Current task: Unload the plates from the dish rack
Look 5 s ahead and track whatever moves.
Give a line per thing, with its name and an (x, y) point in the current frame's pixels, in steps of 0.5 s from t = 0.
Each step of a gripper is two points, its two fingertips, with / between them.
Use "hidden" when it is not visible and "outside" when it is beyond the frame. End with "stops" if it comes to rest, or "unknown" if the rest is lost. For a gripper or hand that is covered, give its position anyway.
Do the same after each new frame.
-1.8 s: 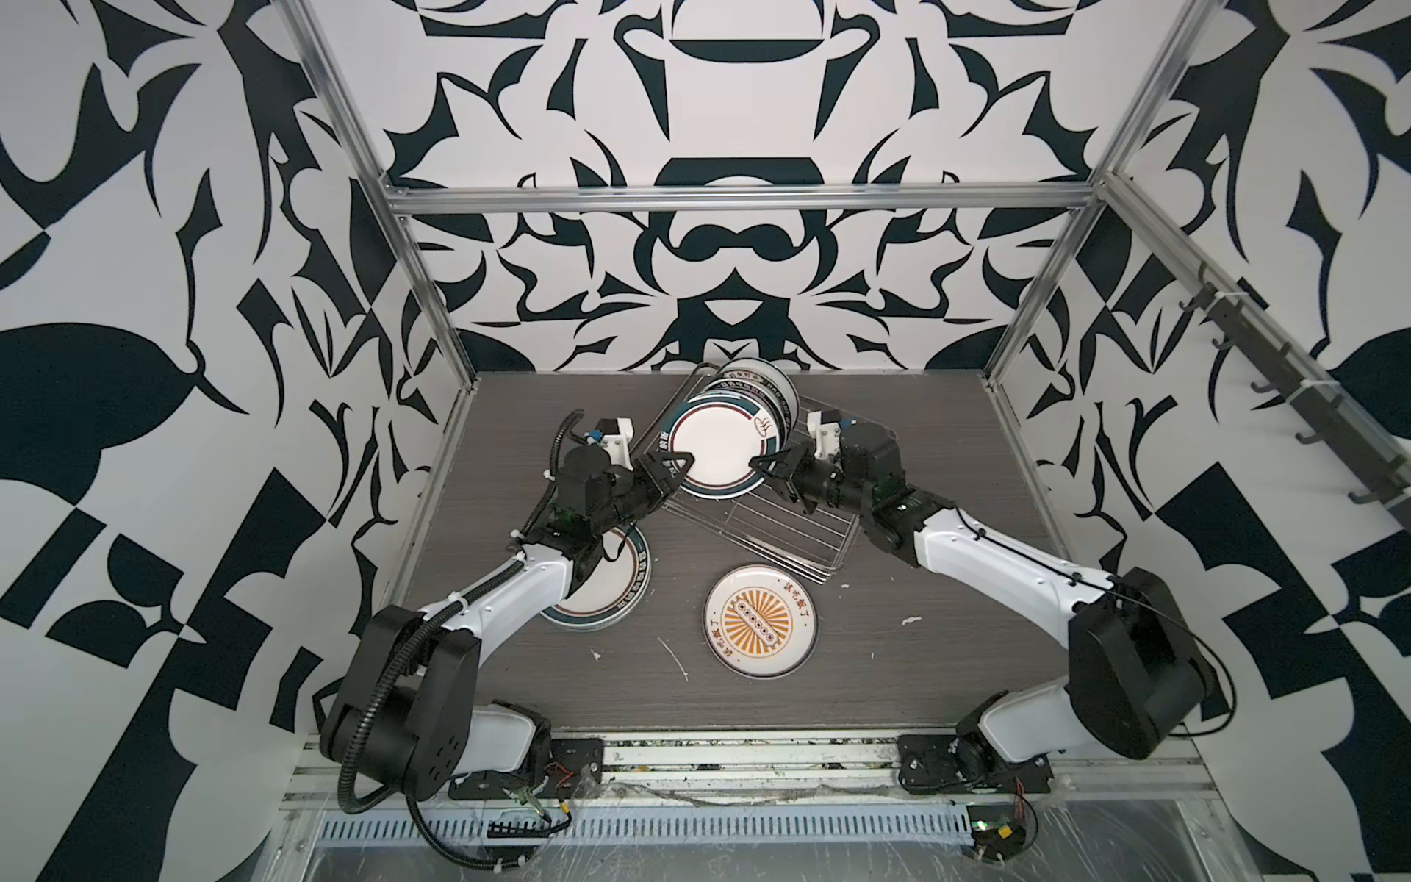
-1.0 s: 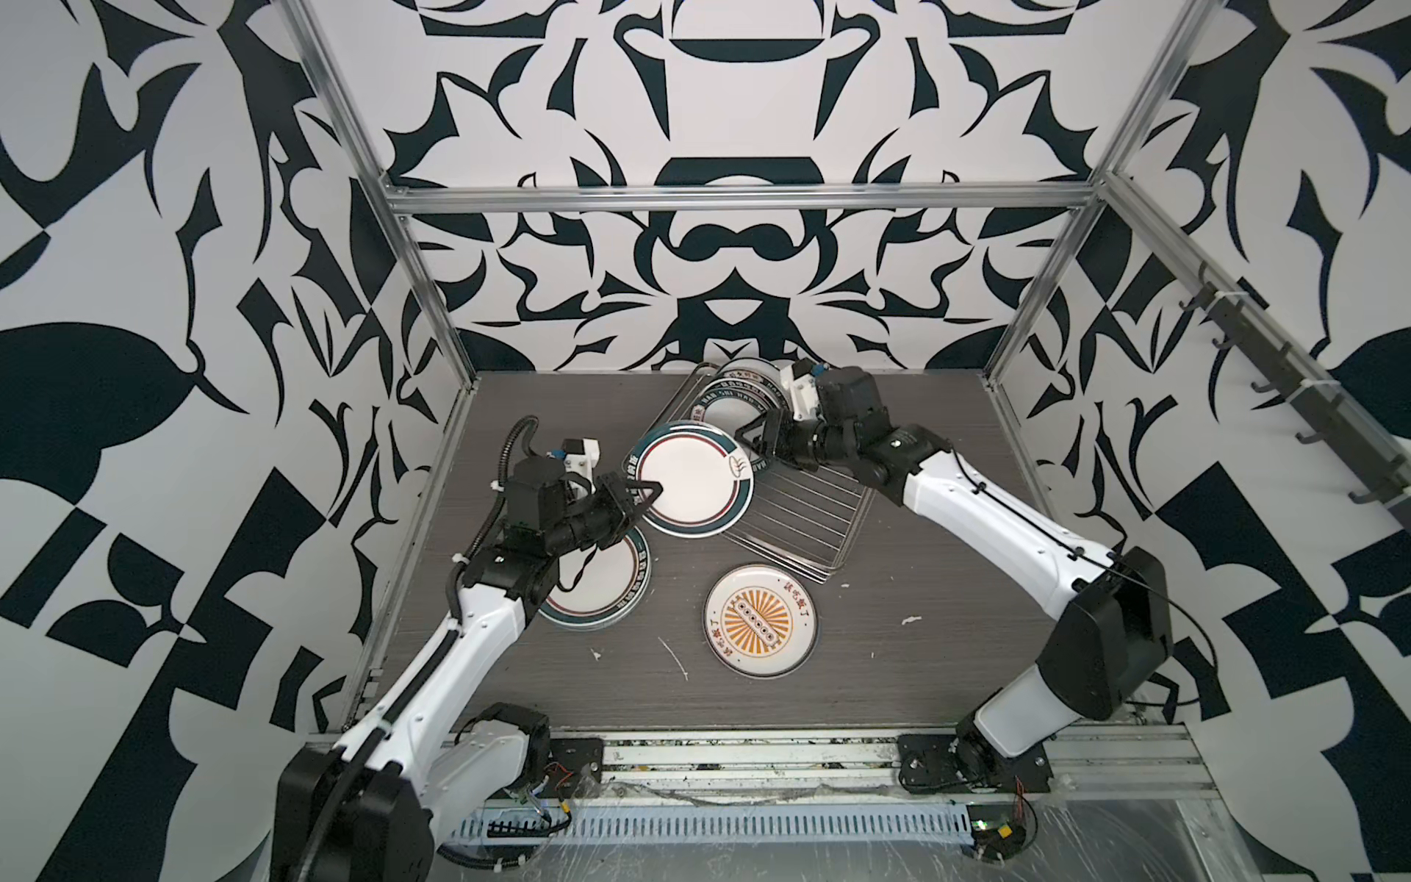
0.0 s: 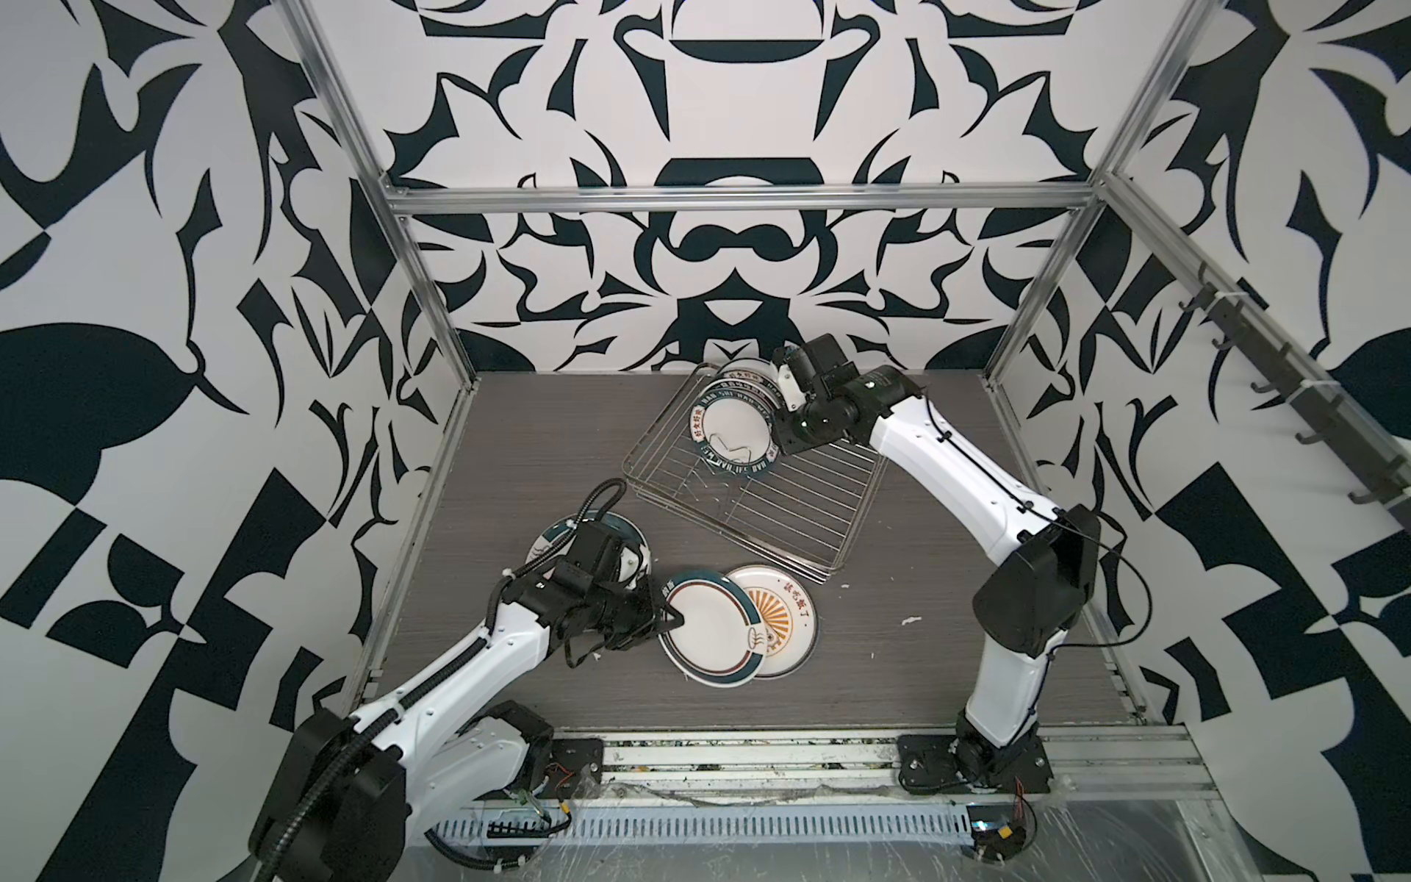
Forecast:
plate with green and red rings: (712, 626) (729, 624) (744, 622) (754, 622) stops
robot's left gripper: (680, 624)/(683, 622) (693, 622)/(705, 616) (698, 612)/(720, 601) (703, 607)/(728, 596) (700, 607)/(736, 593) (698, 605)/(735, 591) (689, 614)/(727, 600) (679, 621)/(717, 607) (680, 620)/(718, 606) (677, 612)/(715, 598) (655, 574)/(695, 558)
robot's right gripper: (772, 438)/(795, 431) (770, 441)/(793, 434) (770, 442)/(792, 434) (771, 446)/(793, 438) (769, 450)/(790, 442) (765, 441)/(785, 434) (750, 424)/(768, 416) (755, 422)/(771, 413) (759, 413)/(775, 404) (753, 419)/(767, 412) (754, 420)/(757, 418)

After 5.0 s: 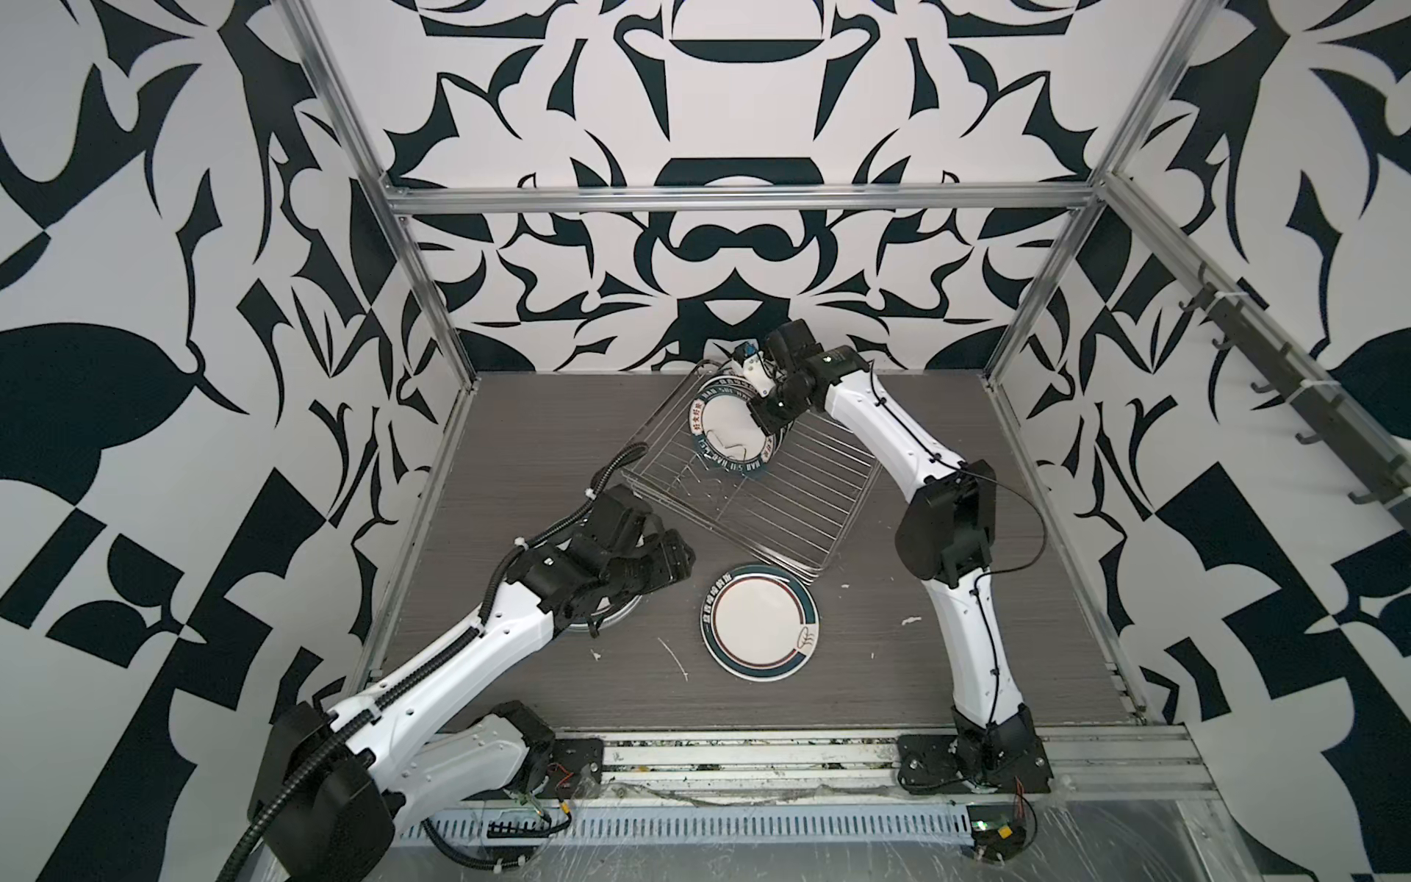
plate with lettered green rim: (734, 423) (734, 423) (742, 412) (752, 412) (729, 437) (721, 441) (697, 503) (705, 620) (722, 622) (738, 624) (752, 625)
robot's left gripper: (654, 573)/(694, 556) (654, 564)/(693, 547) (655, 541)/(696, 525) (666, 493)/(699, 472) (683, 476)/(707, 456) (699, 454)/(702, 450) (674, 508)/(678, 505) (680, 619)/(685, 616) (700, 626)/(707, 623) (697, 625)/(718, 616) (700, 618)/(723, 607)
robot's right gripper: (753, 420)/(756, 417) (755, 417)/(758, 415) (779, 379)/(781, 377) (786, 422)/(789, 423) (757, 461)/(759, 463) (754, 461)/(756, 463) (772, 449)/(790, 455) (810, 445)/(837, 446) (815, 447)/(842, 446) (807, 453)/(833, 452) (802, 459)/(827, 456)

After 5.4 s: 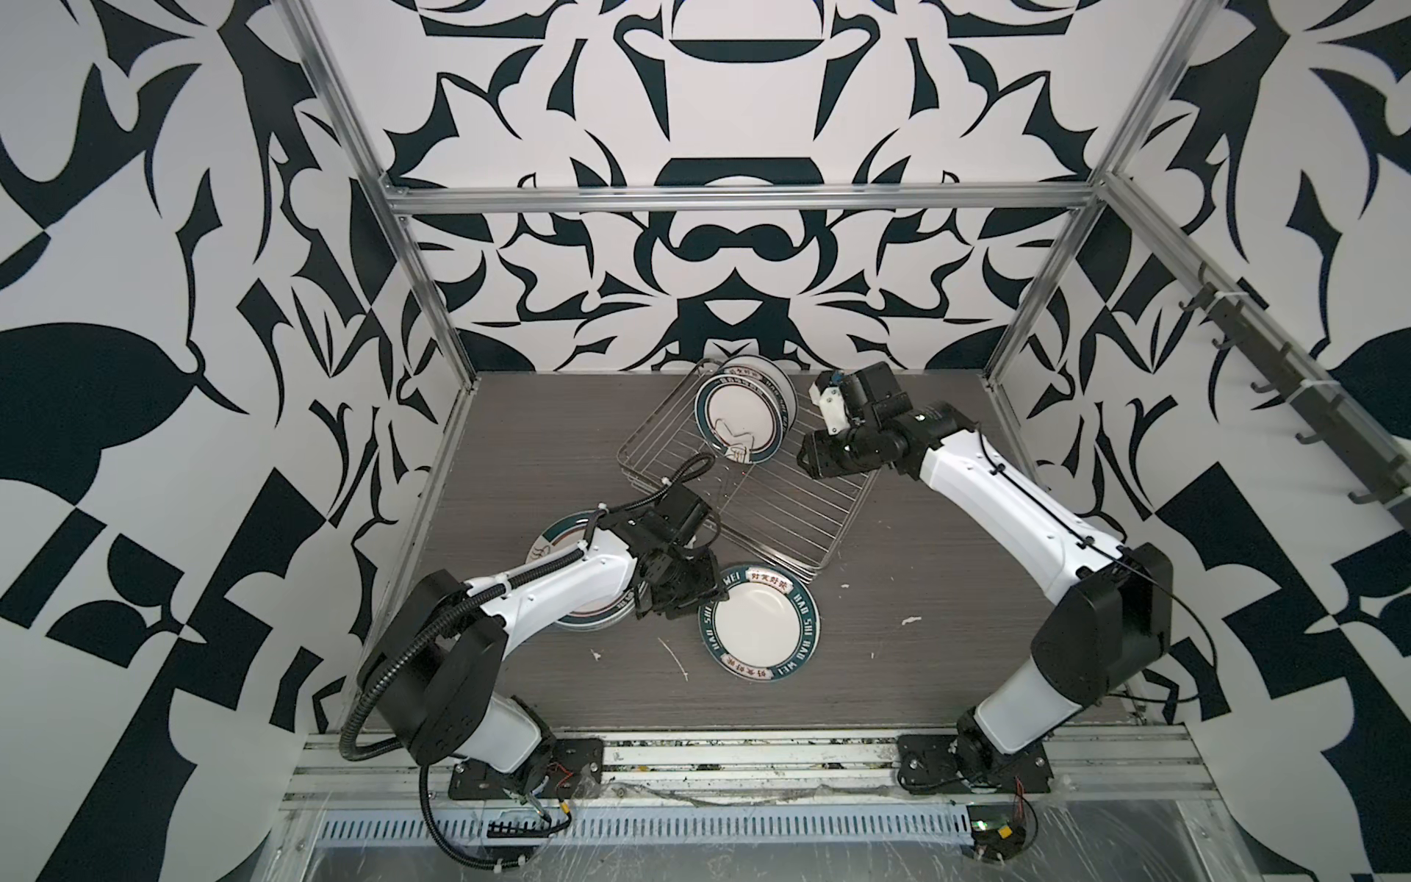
plate with green and red rings: (741, 415) (741, 415) (741, 415) (741, 415) (741, 414) (745, 411) (749, 408) (758, 402) (765, 397) (755, 424) (744, 452)
robot's left gripper: (701, 608)/(728, 597) (688, 606)/(723, 593) (640, 557)/(679, 535) (619, 541)/(661, 514) (617, 536)/(662, 506) (624, 547)/(667, 515) (627, 547)/(669, 516) (636, 543)/(677, 513) (648, 517)/(687, 489) (668, 484)/(704, 460) (678, 473)/(708, 449)
robot's right gripper: (798, 462)/(823, 458) (781, 475)/(804, 469) (762, 426)/(784, 417) (755, 405)/(776, 394) (757, 406)/(769, 399) (761, 404)/(763, 402) (768, 399)/(770, 396) (782, 399)/(784, 396) (798, 393)/(801, 391) (799, 438)/(802, 439) (779, 465)/(781, 466)

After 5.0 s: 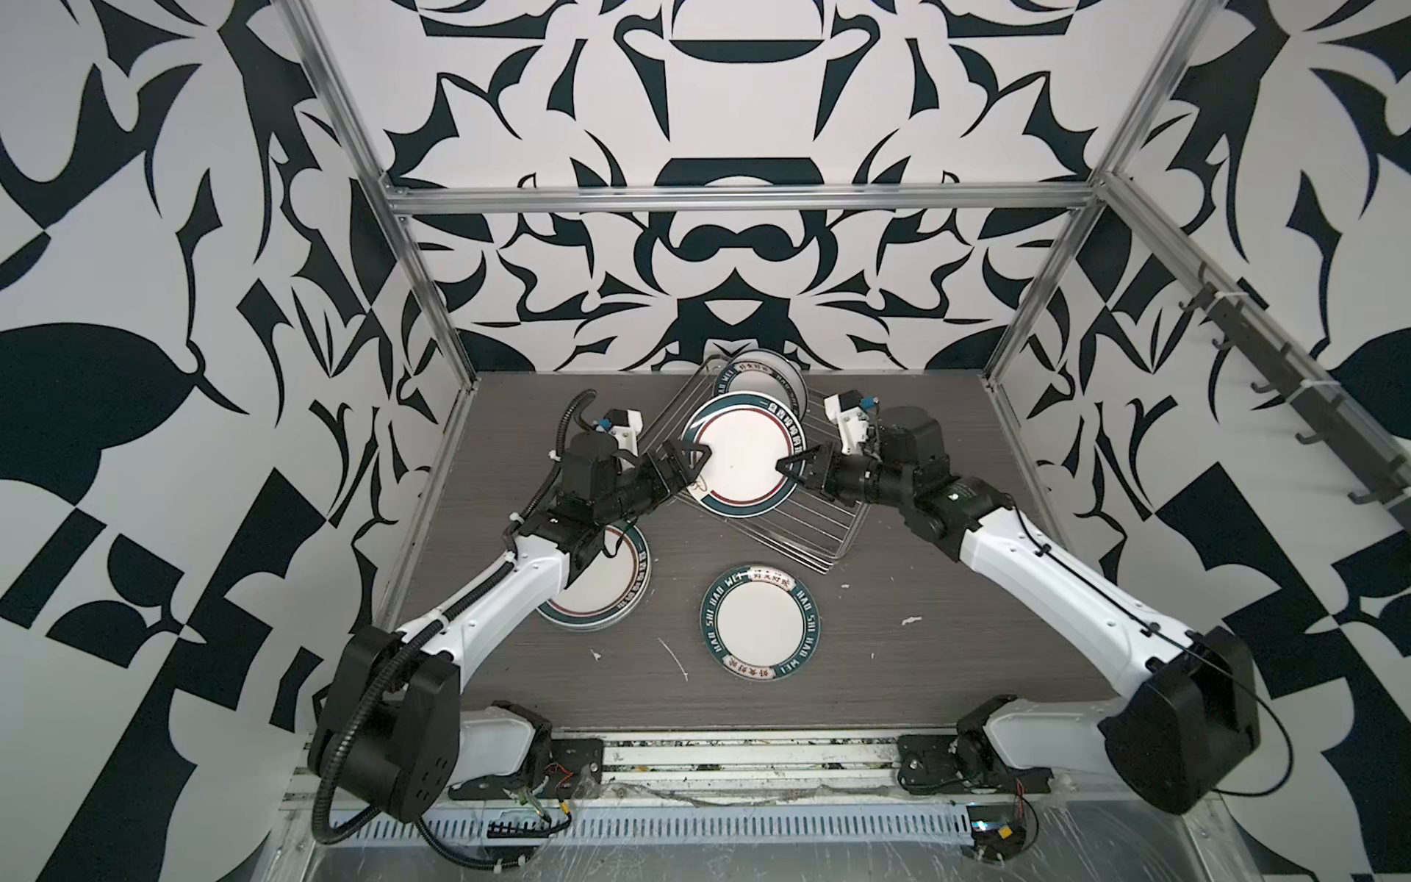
plate with green and red rings: (743, 454) (725, 460) (716, 474) (698, 512) (690, 579) (700, 622) (716, 623) (731, 622) (748, 617) stops
robot's left gripper: (679, 473)/(708, 450) (698, 467)/(706, 460) (701, 465)/(703, 462) (672, 500)/(676, 496) (662, 585)/(667, 581) (677, 616)/(682, 612) (692, 615)/(697, 612) (703, 617)/(714, 611) (711, 614)/(731, 605) (704, 605)/(729, 595) (703, 603)/(733, 594)
robot's right gripper: (777, 465)/(779, 467) (756, 478)/(757, 479) (743, 480)/(751, 489) (782, 447)/(801, 447) (796, 434)/(820, 433) (782, 444)/(837, 444) (776, 455)/(831, 454) (776, 460)/(830, 457) (779, 467)/(832, 462) stops

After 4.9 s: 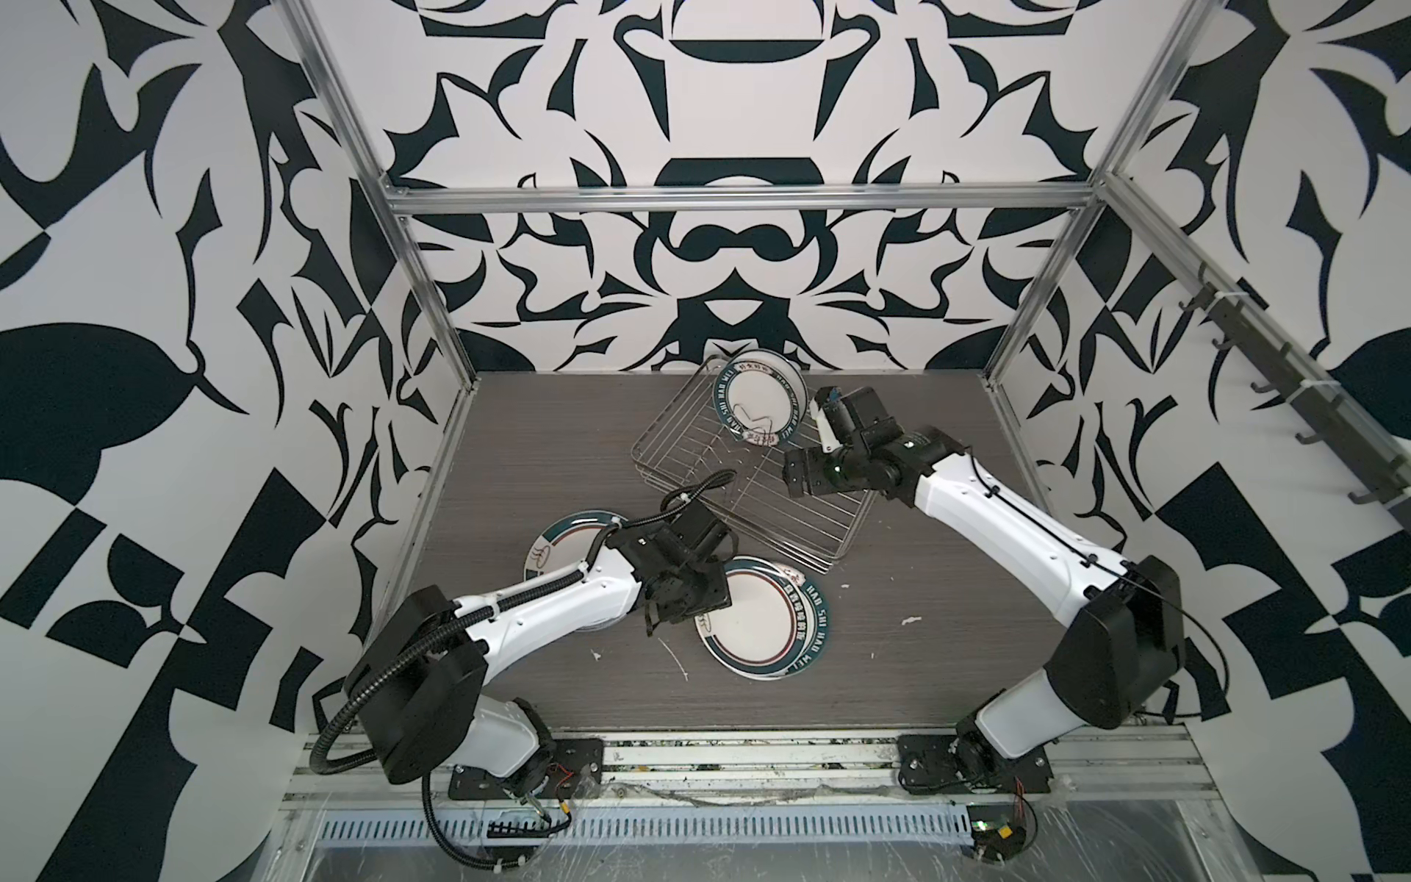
plate with lettered green rim: (758, 399) (758, 399) (758, 399) (758, 399) (758, 399) (758, 399) (758, 399) (758, 399) (758, 399) (763, 387) (769, 366)
robot's left gripper: (701, 605)/(729, 596) (700, 603)/(734, 595) (714, 593)/(759, 590) (714, 585)/(771, 586) (636, 568)/(699, 554) (607, 571)/(665, 546) (612, 568)/(671, 544) (616, 558)/(674, 534) (625, 555)/(683, 533) (629, 554)/(686, 532) (629, 537)/(687, 519)
robot's right gripper: (785, 476)/(839, 469) (788, 477)/(843, 470) (795, 481)/(850, 471) (768, 420)/(821, 404) (761, 389)/(802, 371) (761, 384)/(794, 370) (758, 389)/(785, 378) (763, 392)/(774, 387) (769, 392)/(773, 389) (778, 386)/(781, 384) (796, 361)/(800, 360)

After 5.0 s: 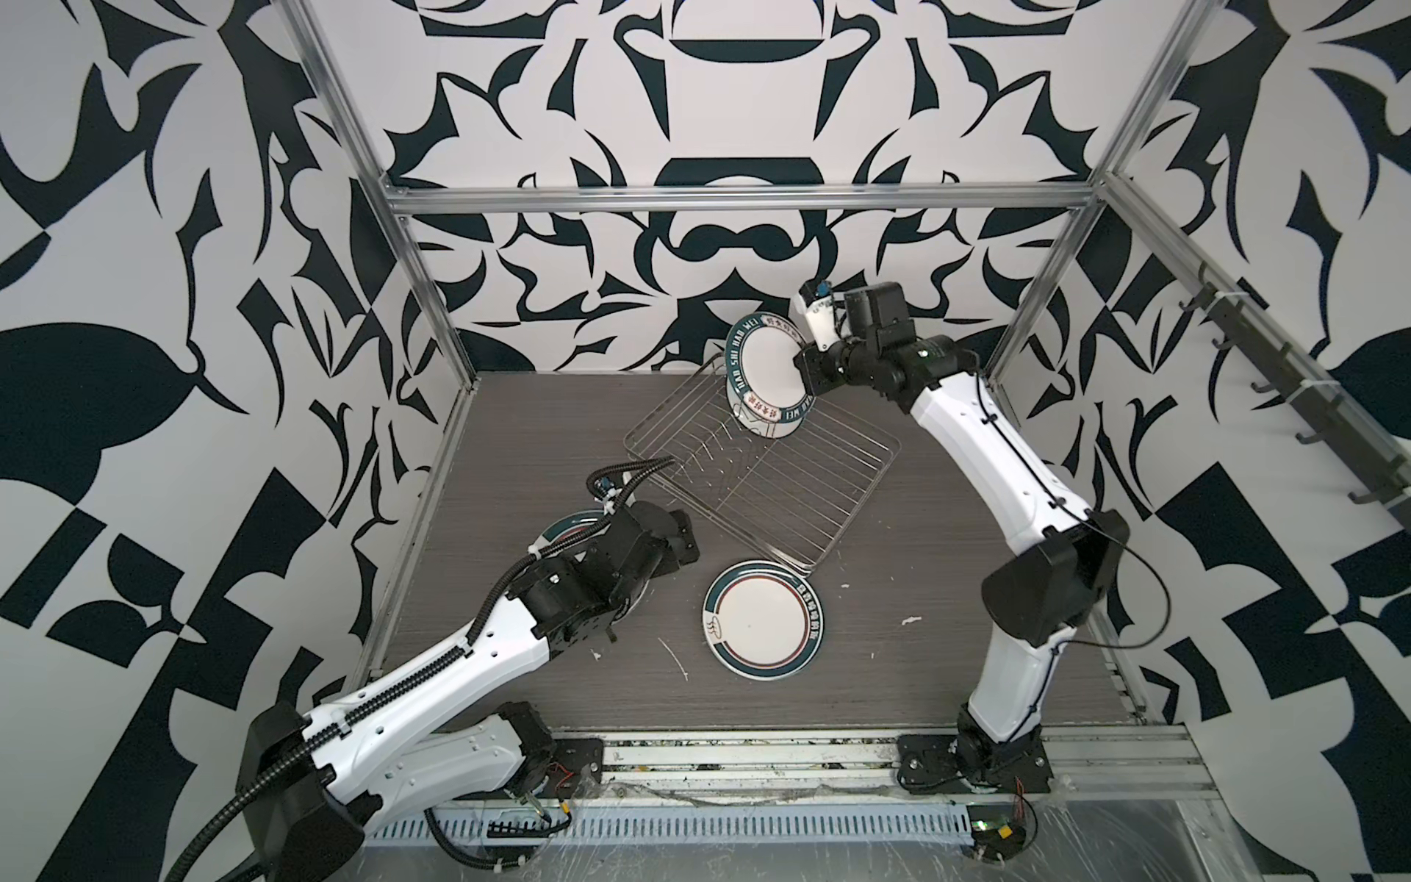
plate with lettered green rim: (769, 366) (749, 443) (734, 477) (727, 481) (723, 524) (720, 592) (719, 620) (728, 619) (744, 617) (757, 617) (764, 617)
robot's left gripper: (629, 537)/(687, 519) (651, 509)/(705, 494) (672, 494)/(703, 477) (700, 483)/(705, 479) (683, 534)/(685, 532) (682, 604)/(684, 602) (691, 618)/(694, 616) (694, 615)/(709, 607) (695, 610)/(718, 598) (700, 610)/(728, 598) (700, 604)/(731, 594)
robot's right gripper: (796, 361)/(800, 360) (786, 457)/(789, 458) (766, 481)/(768, 482) (757, 481)/(759, 483) (770, 489)/(790, 498) (804, 493)/(832, 497) (804, 492)/(832, 495) (804, 493)/(833, 496) stops

